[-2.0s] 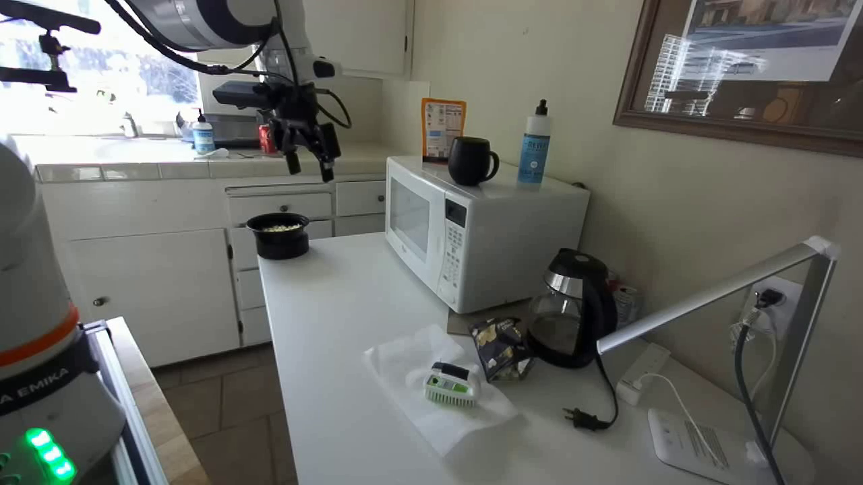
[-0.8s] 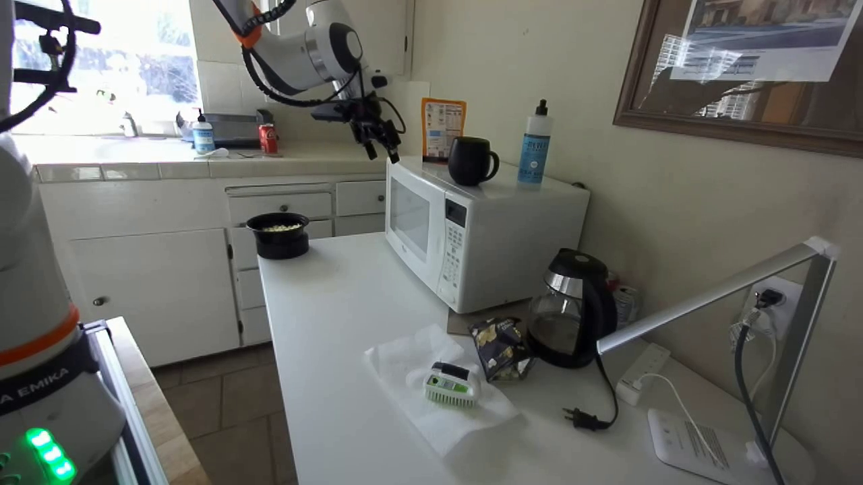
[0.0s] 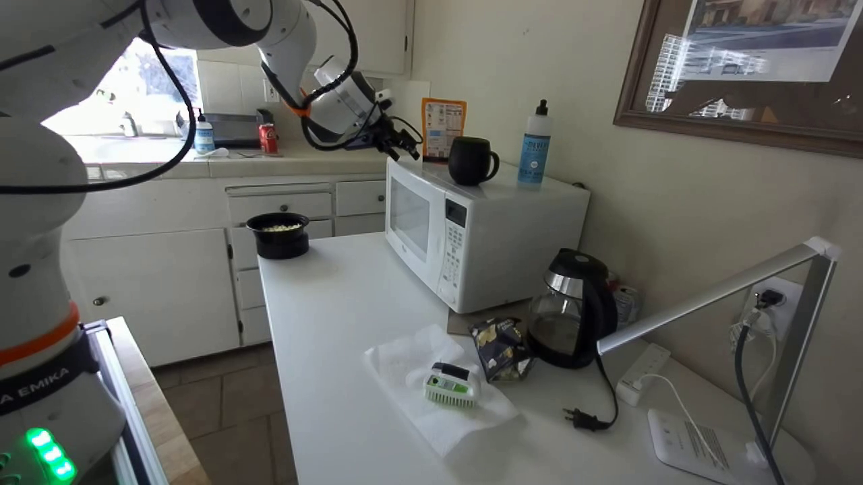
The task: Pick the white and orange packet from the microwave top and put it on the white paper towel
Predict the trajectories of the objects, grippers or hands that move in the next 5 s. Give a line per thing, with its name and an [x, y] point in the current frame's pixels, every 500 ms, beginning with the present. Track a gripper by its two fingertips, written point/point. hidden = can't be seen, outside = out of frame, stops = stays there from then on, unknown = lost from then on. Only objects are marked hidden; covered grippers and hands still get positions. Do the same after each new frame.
white and orange packet: [444, 131] [444, 131] [444, 131] [444, 131] [444, 131] [445, 130] [446, 128] [438, 121] [417, 113] [394, 106] [364, 93]
gripper: [418, 156]/[399, 158] [423, 148]/[407, 152] [424, 147]/[408, 151] [424, 147]/[408, 151] [431, 144]/[415, 147] [434, 146]/[425, 146] [434, 148]/[433, 148] [425, 139]/[425, 139] [402, 132]/[402, 132] [382, 128]/[382, 128] [349, 123]/[349, 123]

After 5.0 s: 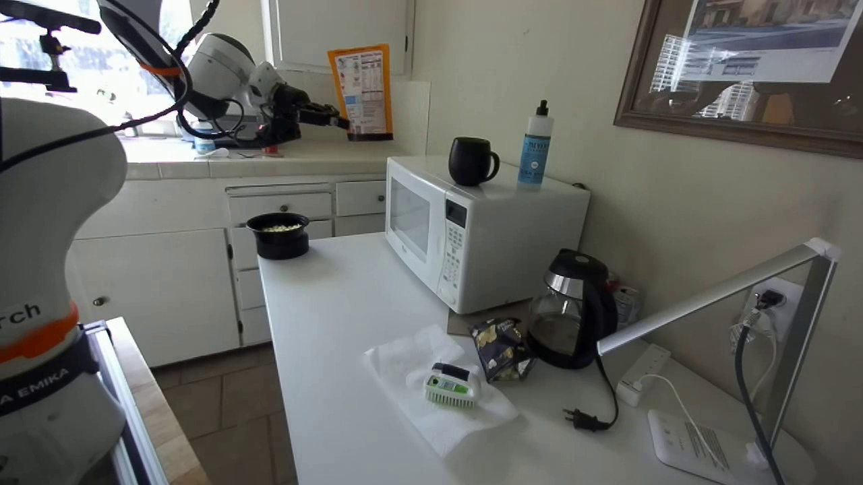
white and orange packet: [364, 93] [309, 82] [313, 82] [341, 128] [379, 221] [394, 263] [396, 268] [406, 299] [425, 319] stops
gripper: [349, 123]/[349, 123] [314, 120]/[314, 120] [315, 122]/[316, 122] [336, 157]/[337, 157] [365, 238]/[366, 237] [376, 278]/[376, 277] [376, 282]/[376, 281] [385, 310]/[386, 309] [398, 326]/[403, 324] [379, 316]/[398, 304] [350, 288]/[375, 272]

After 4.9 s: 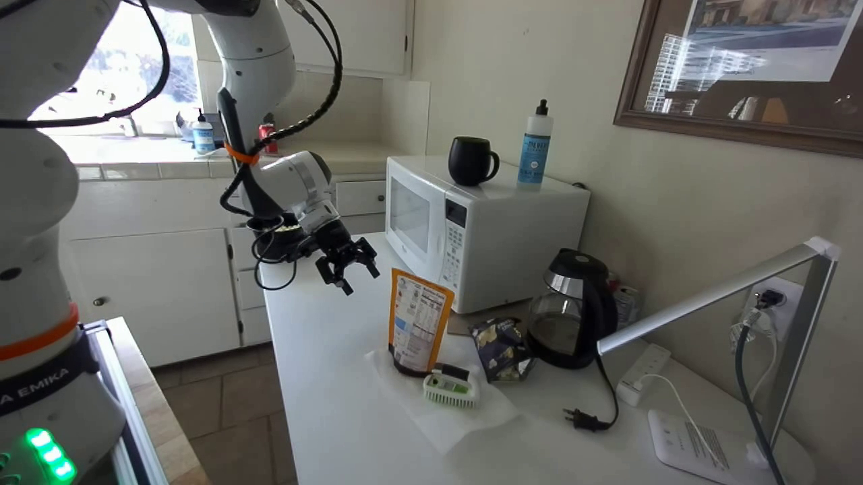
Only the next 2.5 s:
gripper: [354, 291]/[378, 275] [332, 260]/[363, 247] [304, 222]/[336, 219] [310, 194]/[330, 191] [336, 192]/[339, 181] [341, 192]/[341, 180]

